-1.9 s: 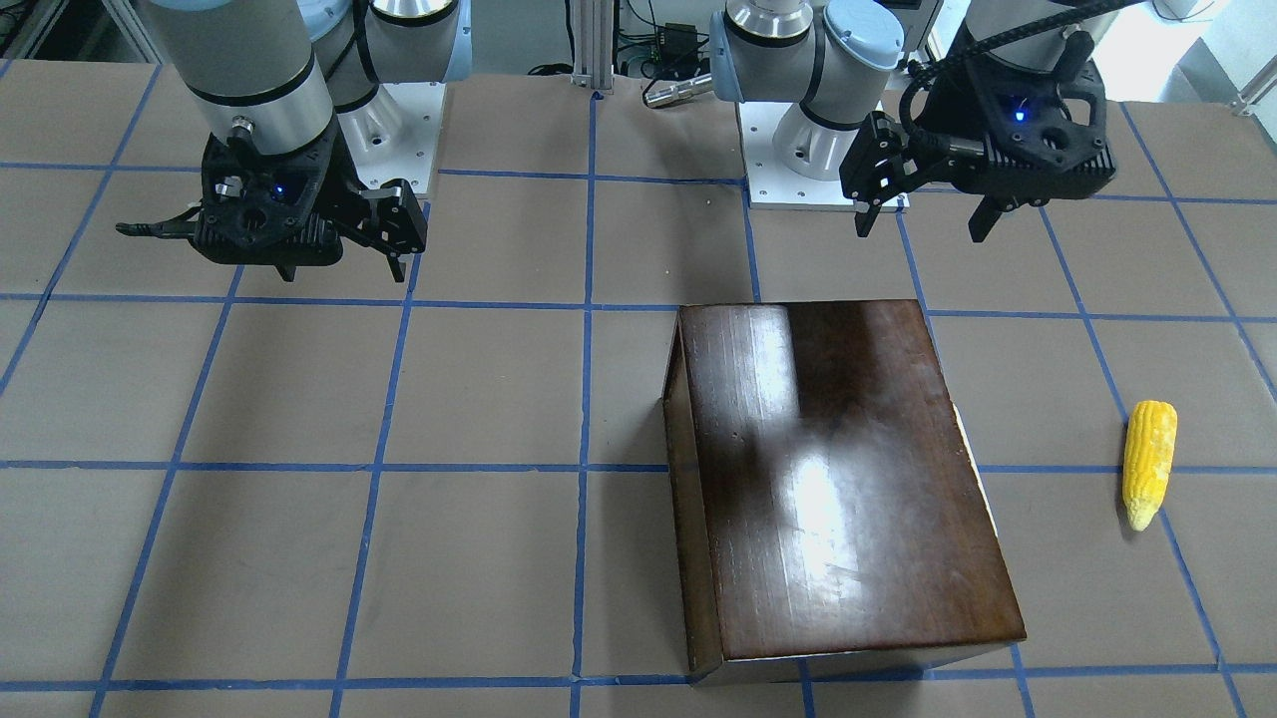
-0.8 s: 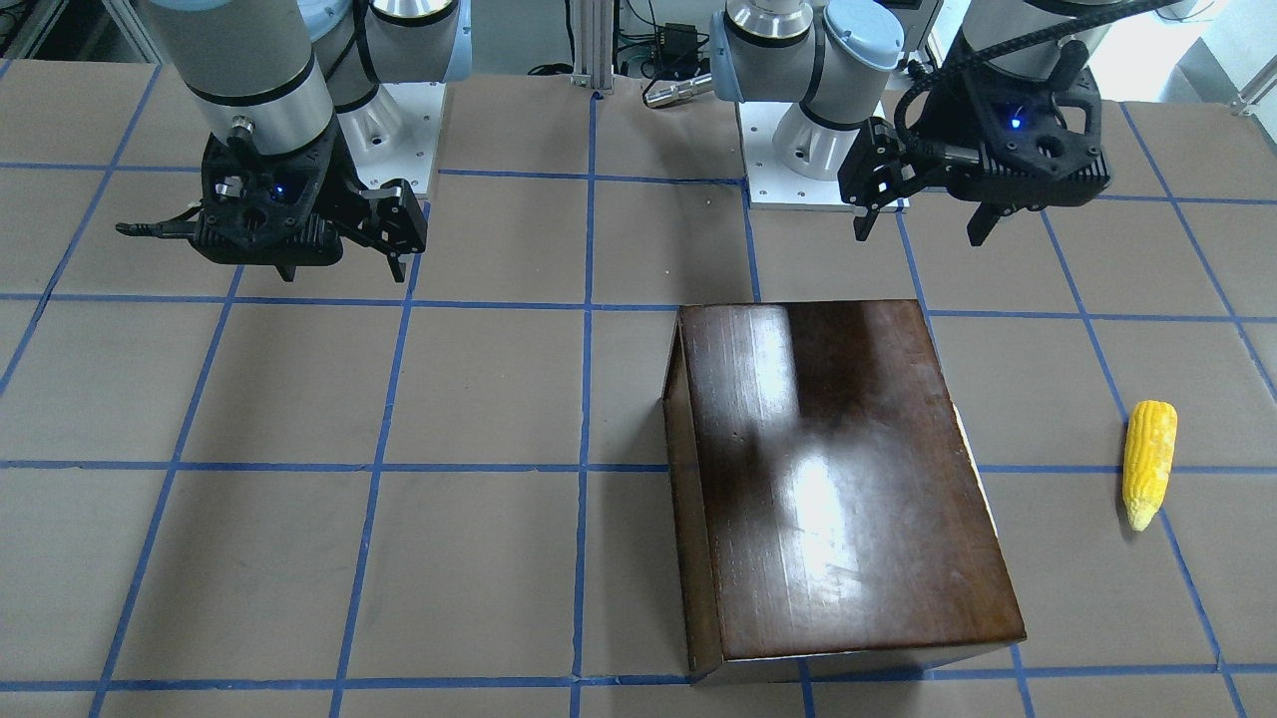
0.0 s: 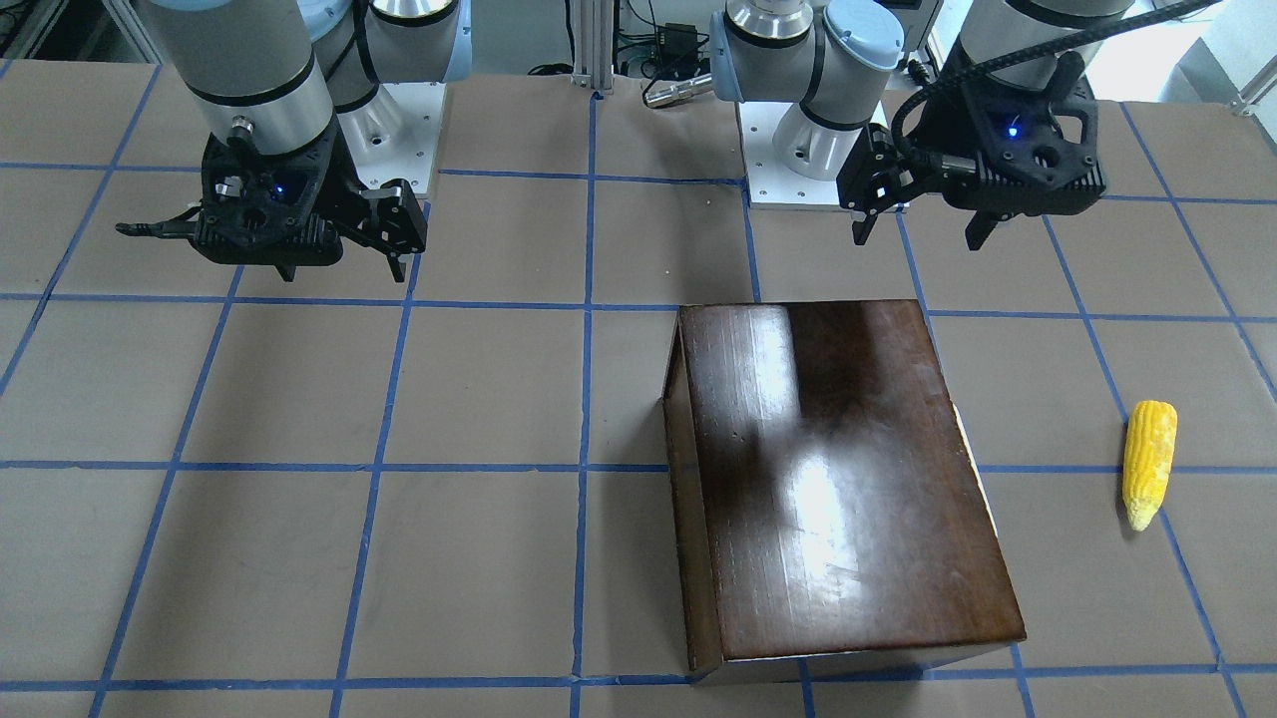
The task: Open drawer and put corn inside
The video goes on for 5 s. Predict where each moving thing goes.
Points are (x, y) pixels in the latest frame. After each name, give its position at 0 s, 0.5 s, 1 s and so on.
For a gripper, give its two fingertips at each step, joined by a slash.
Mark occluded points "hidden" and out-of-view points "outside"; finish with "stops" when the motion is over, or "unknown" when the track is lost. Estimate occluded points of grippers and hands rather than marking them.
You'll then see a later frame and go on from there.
robot's left gripper: (963, 243)/(860, 238) (972, 248)/(869, 243) (991, 295)/(893, 292) (1055, 374)/(963, 368) (1087, 434)/(1005, 421) (1068, 461)/(995, 445) (1055, 472)/(988, 456) (1039, 478)/(975, 463) (1021, 481)/(960, 467) (1017, 485)/(957, 471) (1014, 489)/(954, 476)

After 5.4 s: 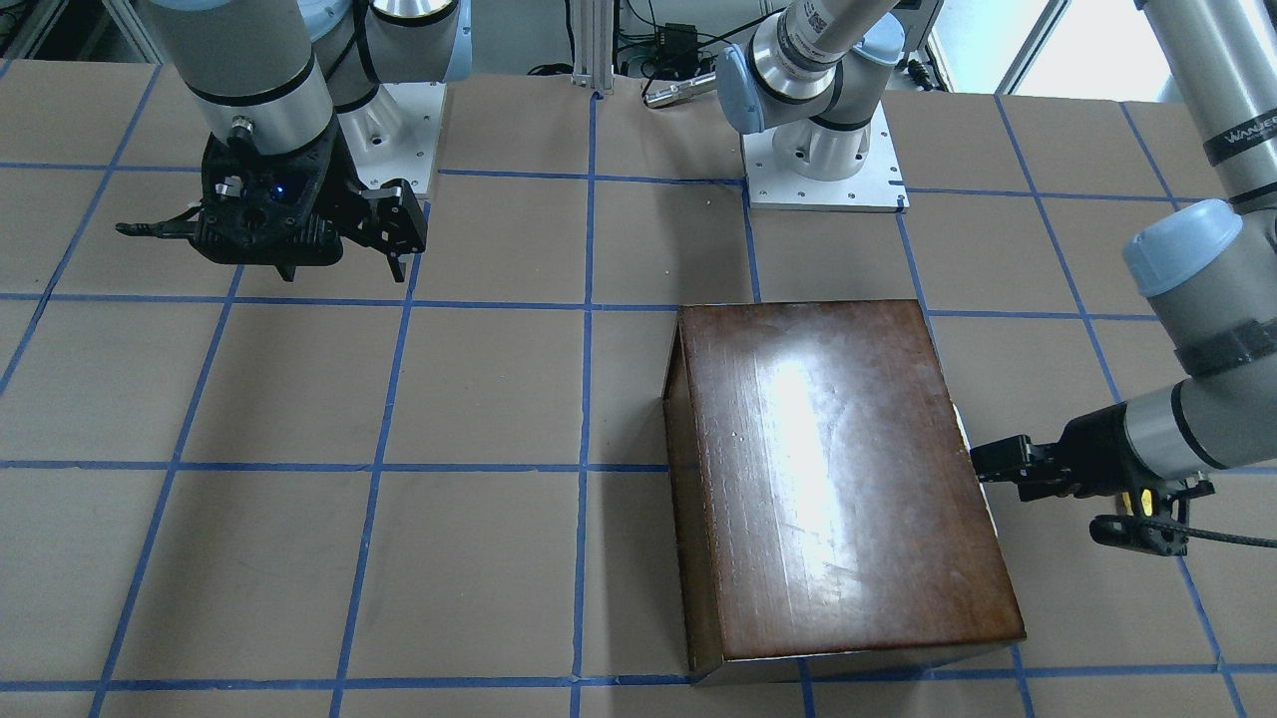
wooden drawer: (866, 481) (866, 481) (877, 481) (889, 481) (910, 480) (941, 479) (961, 479) (972, 478) (982, 477) stops
robot's left gripper: (1013, 492)/(953, 479) (1017, 495)/(957, 483) (1028, 502)/(967, 490) (1047, 501)/(987, 492) (1071, 499)/(1014, 493) (1093, 495)/(1037, 491) (1108, 491)/(1053, 487) (1116, 491)/(1061, 487) (1133, 488)/(1078, 486) (1148, 485)/(1091, 482) (1198, 476)/(1130, 467)

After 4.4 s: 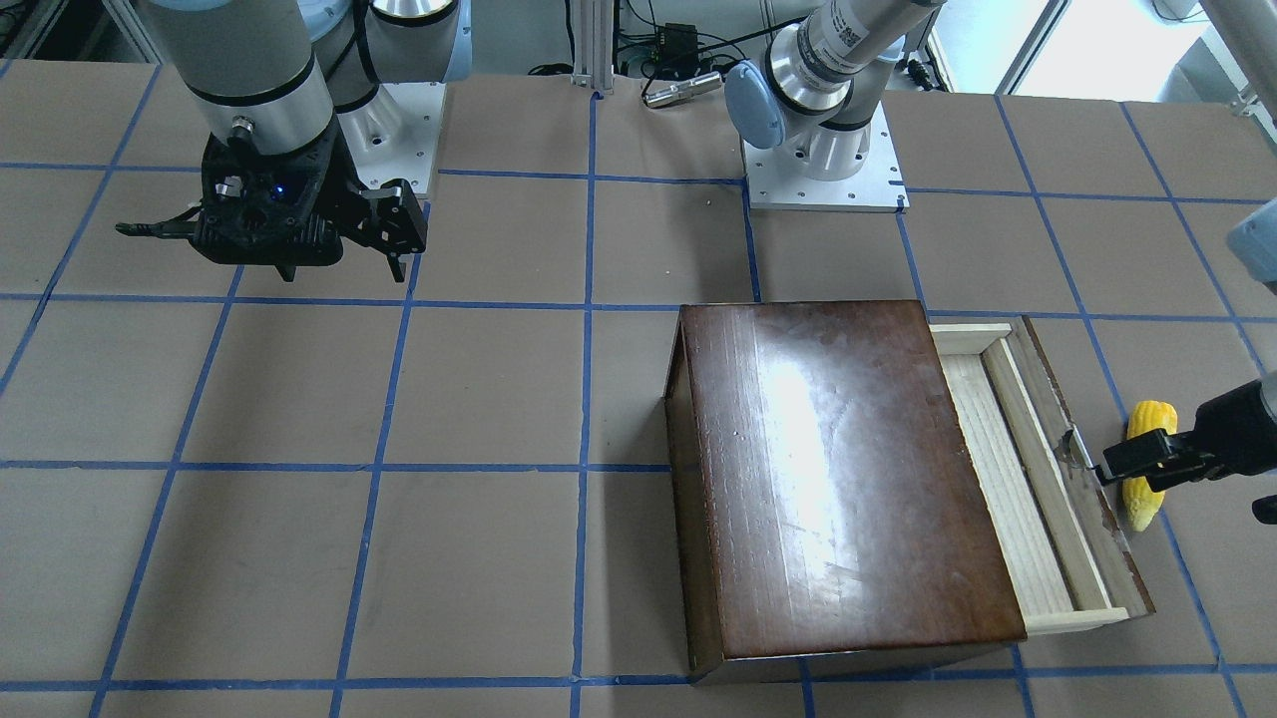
yellow corn cob: (1147, 463) (1147, 463) (1147, 463) (1147, 463) (1147, 465) (1147, 468) (1156, 472) (1173, 478) (1196, 485) (1220, 492) (1148, 505)
robot's left gripper: (1143, 486)/(1086, 483) (1188, 478)/(1121, 472) (1227, 476)/(1155, 456) (1196, 460)/(1132, 432) (1171, 463)/(1109, 433) (1163, 463)/(1112, 438) (1157, 460)/(1128, 446) (1187, 465)/(1154, 452) (1249, 468)/(1218, 461) (1217, 469)/(1187, 466) (1114, 483)/(1087, 484)

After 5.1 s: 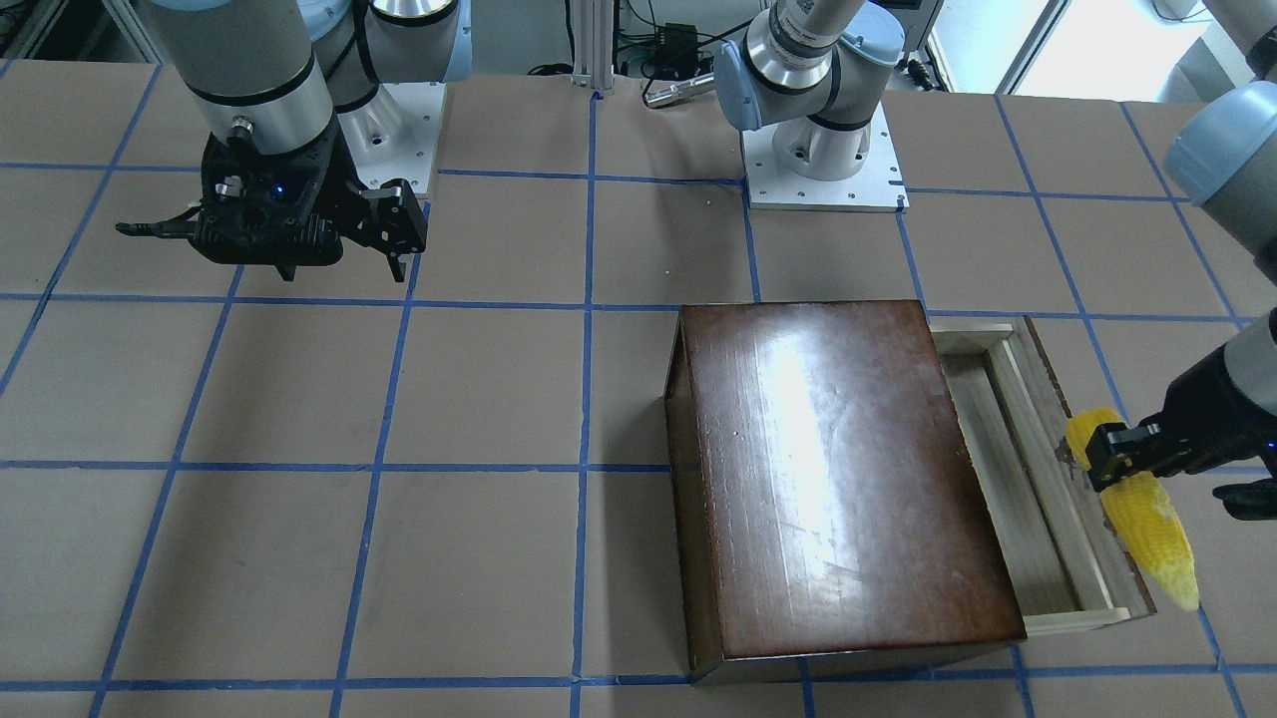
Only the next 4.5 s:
yellow corn cob: (1135, 507) (1096, 499) (1057, 492) (1027, 488) stops
robot's left gripper: (1100, 483)/(1074, 485) (1045, 480)/(1021, 481) (1018, 469)/(995, 469) (1029, 463)/(981, 464) (1062, 452)/(984, 453) (1045, 421)/(956, 417) (935, 339)/(837, 324) (900, 266)/(800, 248) (916, 262)/(815, 246) (921, 259)/(819, 244)

